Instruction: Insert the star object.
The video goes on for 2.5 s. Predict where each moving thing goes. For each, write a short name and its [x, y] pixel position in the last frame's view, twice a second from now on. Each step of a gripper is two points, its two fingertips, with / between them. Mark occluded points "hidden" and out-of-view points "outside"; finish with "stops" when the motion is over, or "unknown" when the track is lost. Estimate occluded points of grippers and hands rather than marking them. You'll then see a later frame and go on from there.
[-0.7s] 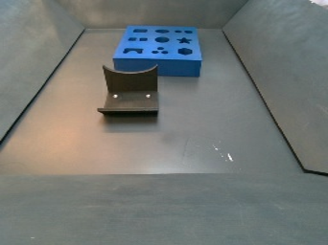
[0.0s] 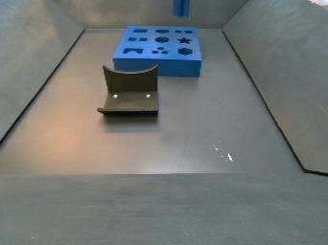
blue star peg: [181, 7] [183, 13] [185, 20] [186, 25] [187, 28] [187, 36]
robot gripper: outside outside [177, 18]/[195, 20] [178, 20]/[195, 23] [178, 25]/[194, 27] [179, 33]/[195, 36]

